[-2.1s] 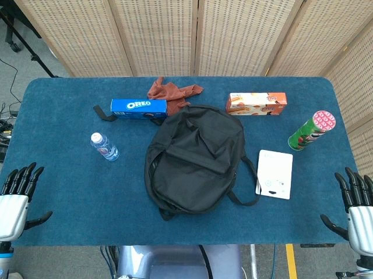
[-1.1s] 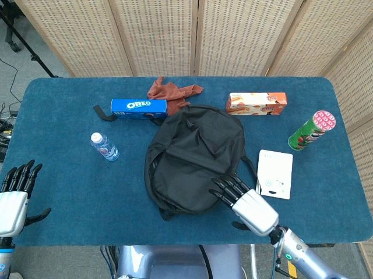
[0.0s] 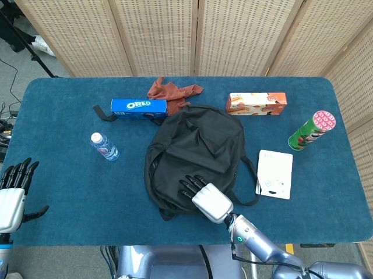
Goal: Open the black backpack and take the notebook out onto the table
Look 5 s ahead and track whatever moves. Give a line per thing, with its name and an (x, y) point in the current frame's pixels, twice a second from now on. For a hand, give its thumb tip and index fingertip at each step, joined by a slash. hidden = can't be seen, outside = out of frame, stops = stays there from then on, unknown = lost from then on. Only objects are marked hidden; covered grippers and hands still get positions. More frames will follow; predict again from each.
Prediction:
left robot hand: (48, 206)/(38, 162) (48, 206)/(38, 162) (64, 207)/(60, 163) (110, 211)/(121, 173) (138, 215)/(155, 181) (157, 214)/(176, 180) (168, 203)/(188, 170) (184, 198)/(198, 169) (190, 192)/(204, 164) (198, 185)/(209, 159) (201, 181)/(211, 157)
right robot hand: (197, 212)/(180, 191) (191, 206)/(184, 188) (189, 188)/(184, 177) (191, 176)/(186, 162) (192, 166)/(189, 150) (195, 160)/(192, 143) (199, 162)/(195, 145) (198, 165)/(195, 148) (200, 167)/(196, 149) (201, 169)/(197, 150) (202, 170)/(196, 152)

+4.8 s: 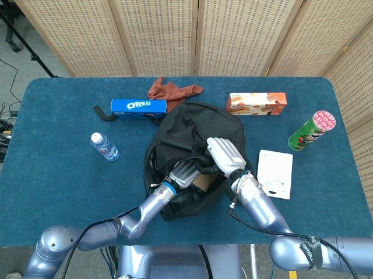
brown spiral notebook: (200, 166) (202, 164) (202, 164) (202, 163) (202, 157) hidden (200, 156) (199, 158) (197, 162) (194, 169) (193, 180)
left robot hand: (200, 183)/(210, 158) (203, 180)/(212, 157) (205, 178)/(213, 157) (205, 177)/(213, 156) (205, 171)/(212, 156) (204, 168)/(210, 156) (203, 167)/(207, 157) (196, 173)/(203, 164) (186, 175)/(193, 168) (177, 178)/(186, 172) (172, 181)/(182, 173)
right robot hand: (200, 170)/(195, 152) (203, 170)/(198, 152) (206, 170)/(200, 151) (208, 169)/(202, 150) (209, 169)/(203, 149) (208, 169)/(202, 149) (213, 164)/(208, 144) (223, 154)/(221, 135) (231, 144)/(231, 130) (234, 145)/(234, 132) (231, 151)/(231, 136)

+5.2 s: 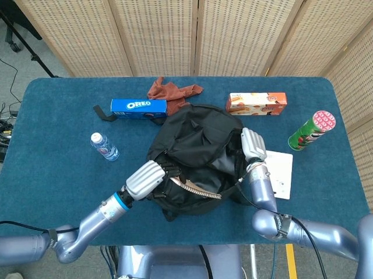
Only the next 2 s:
brown spiral notebook: (193, 184) (154, 185) (109, 196) (106, 189) (114, 187)
left robot hand: (170, 183)/(180, 173) (130, 177)/(143, 170) (102, 180)/(112, 172) (107, 178)/(119, 152) (109, 180)/(121, 148)
right robot hand: (230, 153)/(230, 138) (228, 155)/(230, 140) (223, 157)/(224, 142) (226, 159)/(226, 144) (226, 160)/(226, 145)

